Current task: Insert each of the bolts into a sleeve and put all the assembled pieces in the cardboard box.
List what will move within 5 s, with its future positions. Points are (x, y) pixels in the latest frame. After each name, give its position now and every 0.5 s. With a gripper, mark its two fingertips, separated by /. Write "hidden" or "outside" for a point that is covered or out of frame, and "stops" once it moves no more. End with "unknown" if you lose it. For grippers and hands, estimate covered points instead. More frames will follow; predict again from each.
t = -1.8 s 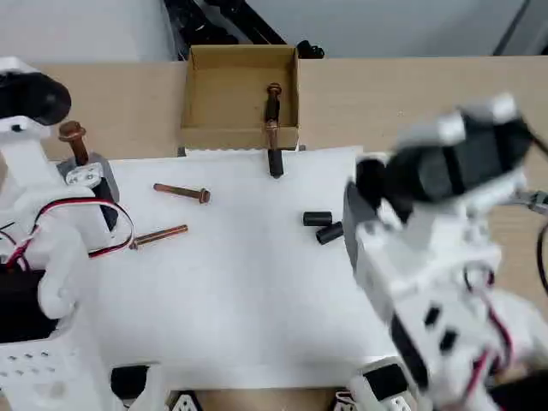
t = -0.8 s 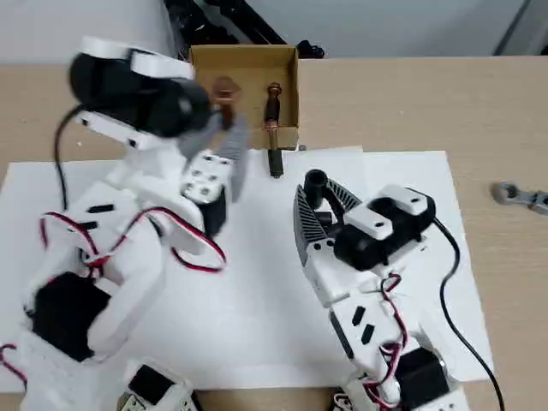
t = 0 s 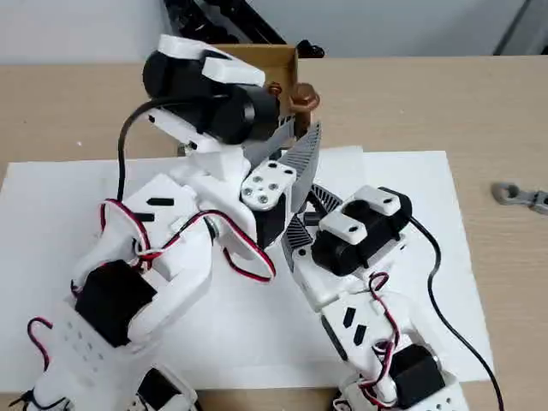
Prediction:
copper flange bolt: (301, 122) (298, 123) (296, 126) (297, 130) (298, 134) (303, 138) (309, 141) (314, 144) (310, 144) (306, 143) (305, 147)
left gripper: (293, 119)/(319, 123) (290, 121)/(314, 125) (288, 124)/(311, 127) (290, 127)/(313, 130) (291, 129)/(315, 133) (296, 132)/(321, 136) (301, 136)/(326, 139) (307, 139)/(332, 142) (302, 138)/(327, 142) (298, 138)/(322, 142) (296, 141)/(320, 146)

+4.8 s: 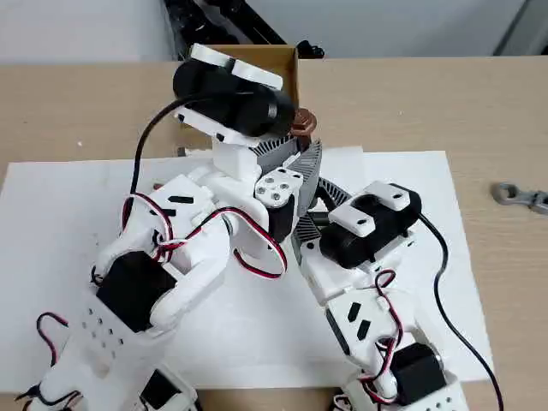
copper flange bolt: (304, 143) (306, 152) (309, 161) (309, 165) (306, 187) (307, 187) hidden hidden hidden (255, 103) (256, 105)
black cylindrical sleeve: (309, 195) hidden hidden hidden (306, 192) (307, 190) (292, 147) (278, 104) (264, 77) (255, 103) (256, 105)
left gripper: (295, 138)/(319, 142) (298, 147)/(321, 151) (300, 156)/(323, 161) (301, 158)/(325, 164) (293, 176)/(319, 185) (289, 177)/(313, 189) (232, 180)/(257, 190) (175, 183)/(201, 190) (131, 186)/(157, 191) (138, 187)/(161, 196) (149, 183)/(165, 202)
right gripper: (295, 190)/(320, 178) (296, 191)/(321, 179) (298, 192)/(322, 180) (297, 192)/(323, 180) (295, 192)/(320, 180) (292, 187)/(319, 178) (279, 146)/(304, 139) (266, 106)/(288, 100) (256, 78)/(277, 73) (262, 95)/(288, 90) (289, 97)/(312, 93)

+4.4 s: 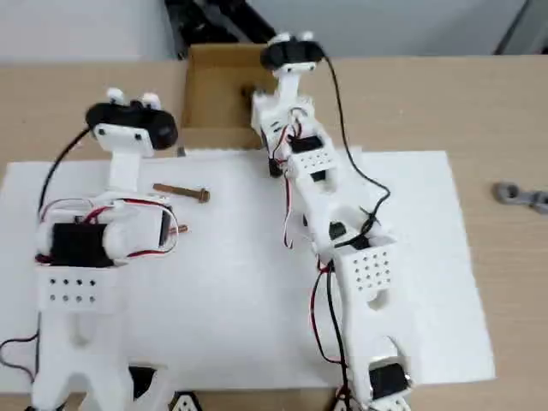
copper flange bolt: (254, 103) (255, 105) (256, 107) (263, 105) stops
black cylindrical sleeve: (255, 103) (256, 105) (256, 106) (262, 104) stops
copper flange bolt: (182, 192) (182, 192) (182, 192) (182, 192) (182, 192) (183, 190) hidden hidden hidden (152, 230) (151, 233)
left gripper: (135, 188)/(160, 194) (147, 184)/(164, 201) (158, 179)/(168, 208) (178, 174)/(181, 199) (183, 181)/(183, 198) (188, 185)/(187, 196) (180, 169)/(184, 179) (173, 154)/(182, 163) (161, 180)/(175, 187) (146, 234)/(166, 239) (143, 236)/(164, 241)
right gripper: (256, 94)/(283, 89) (283, 96)/(307, 93) (311, 98)/(331, 96) (348, 109)/(364, 105) (348, 109)/(364, 105) (348, 109)/(364, 105) (336, 164)/(351, 152) (324, 220)/(339, 199) (316, 233)/(335, 219) (312, 218)/(336, 220) (307, 218)/(336, 241)

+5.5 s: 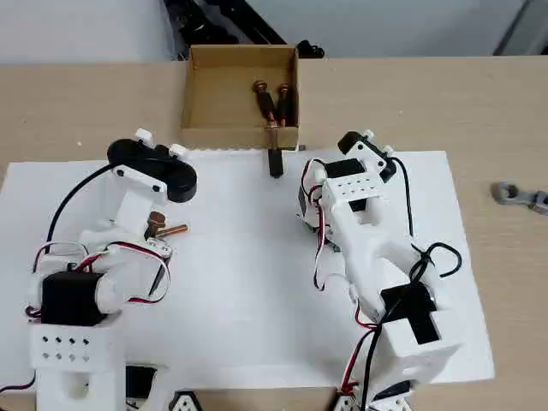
copper flange bolt: (151, 233) (142, 238) (134, 243) (128, 243) (129, 227) (131, 210) (185, 161) (243, 137) (282, 122) (296, 125) (310, 136)
black cylindrical sleeve: hidden hidden hidden (332, 230) (334, 207) (336, 184) (306, 203) (297, 199) (296, 192) (299, 189) hidden
left gripper: (143, 236)/(164, 241) (135, 241)/(158, 245) (126, 245)/(151, 249) (120, 245)/(145, 248) (119, 225)/(143, 227) (119, 205)/(140, 206) (176, 153)/(198, 154) (235, 131)/(259, 131) (273, 117)/(299, 117) (287, 119)/(314, 121) (301, 130)/(326, 132)
right gripper: (312, 221)/(336, 246) (315, 222)/(336, 245) (319, 223)/(336, 245) (322, 221)/(337, 240) (321, 209)/(342, 215) (319, 197)/(348, 190) (291, 210)/(319, 200) (282, 206)/(309, 194) (281, 200)/(307, 186) stops

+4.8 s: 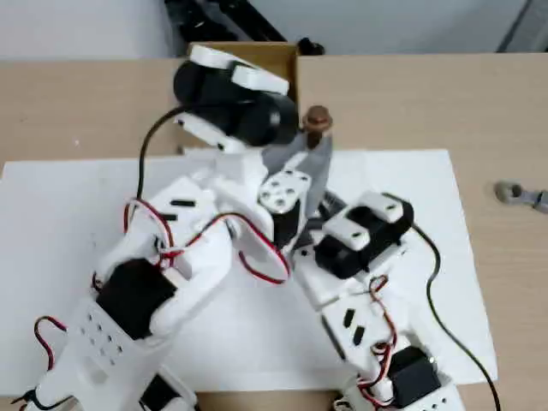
copper flange bolt: (313, 140) (304, 131) (301, 138) (300, 148) (300, 160) (295, 155) (291, 150) (283, 116) (272, 62) hidden hidden
black cylindrical sleeve: hidden hidden hidden hidden hidden hidden (289, 152) (282, 120) (271, 66) (276, 101) (276, 101)
left gripper: (305, 134)/(330, 136) (296, 125)/(320, 126) (292, 131)/(316, 133) (290, 141)/(313, 144) (290, 152)/(313, 156) (258, 151)/(282, 153) (225, 149)/(250, 150) (175, 162)/(200, 164) (113, 185)/(139, 190) (118, 193)/(144, 199) (121, 198)/(149, 204)
right gripper: (283, 198)/(310, 183) (285, 198)/(311, 185) (285, 198)/(311, 185) (284, 198)/(311, 185) (286, 197)/(313, 184) (280, 178)/(308, 166) (275, 160)/(303, 148) (268, 122)/(294, 113) (260, 71)/(283, 65) (263, 99)/(283, 94) (264, 95)/(286, 93)

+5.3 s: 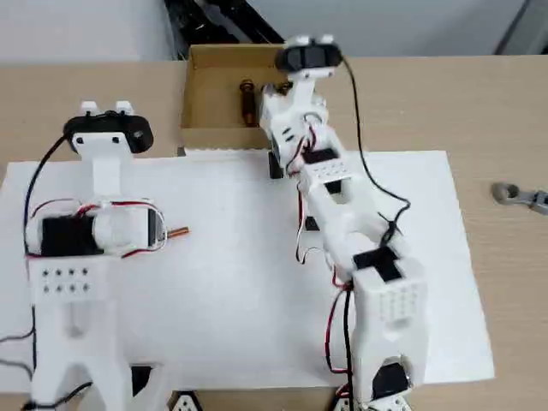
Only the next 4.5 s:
copper flange bolt: (248, 104) (256, 104) (262, 104) stops
black cylindrical sleeve: (248, 104) (255, 103) (261, 103) stops
copper flange bolt: (159, 237) (159, 237) (159, 237) (158, 234) (156, 230) (161, 227) (192, 223) (198, 224) stops
left gripper: (124, 205)/(156, 212) (154, 220)/(165, 252) (147, 224)/(152, 253) (146, 224)/(150, 249) (144, 224)/(148, 244) (148, 222)/(151, 238) (174, 215)/(172, 230) (181, 202)/(188, 221) (184, 188)/(202, 211) (187, 177)/(213, 203)
right gripper: (266, 88)/(290, 91) (289, 92)/(307, 90) (312, 111)/(330, 108) (313, 113)/(331, 109) stops

